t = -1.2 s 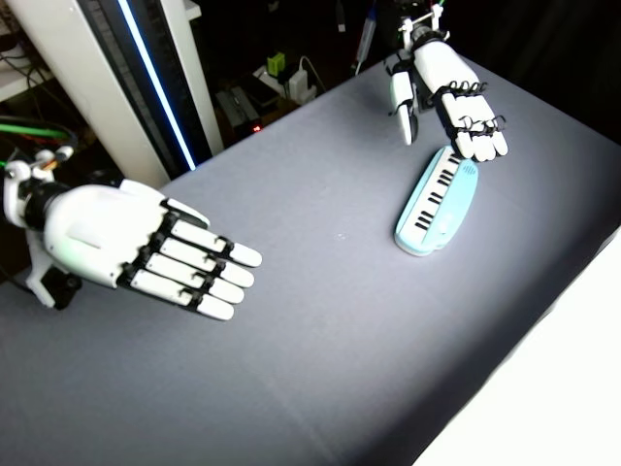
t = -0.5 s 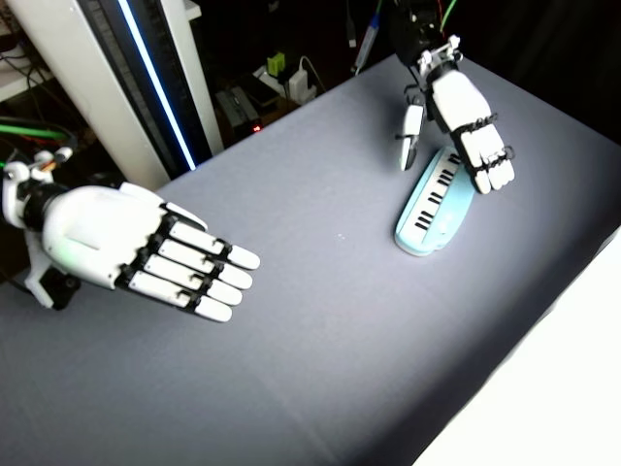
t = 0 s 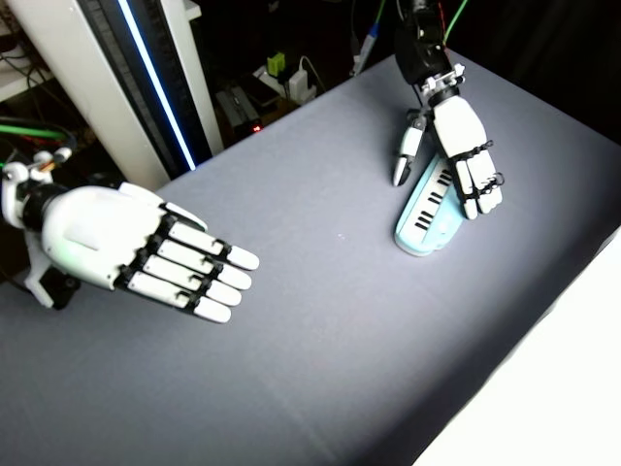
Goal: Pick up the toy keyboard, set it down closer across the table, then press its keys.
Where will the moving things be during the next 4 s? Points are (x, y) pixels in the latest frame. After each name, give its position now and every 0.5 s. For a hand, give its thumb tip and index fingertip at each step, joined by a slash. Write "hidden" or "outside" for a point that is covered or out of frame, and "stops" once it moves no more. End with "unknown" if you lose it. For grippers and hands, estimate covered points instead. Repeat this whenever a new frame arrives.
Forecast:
light blue toy keyboard: (437, 201) (430, 198) (407, 195) (353, 214) (300, 247) (295, 254) stops
left robot hand: (206, 228)/(257, 264) (205, 228)/(256, 263) (205, 223)/(256, 259) (203, 210)/(253, 246) (203, 200)/(252, 238) (203, 201)/(254, 236) (223, 194)/(281, 221) (243, 202)/(295, 235) (228, 210)/(280, 249)
right robot hand: (397, 184)/(473, 217) (403, 186)/(467, 219) (382, 183)/(440, 219) (336, 193)/(376, 240) (283, 215)/(306, 277) (279, 200)/(308, 262) (360, 156)/(425, 186) (389, 139)/(462, 153) (391, 136)/(467, 147)

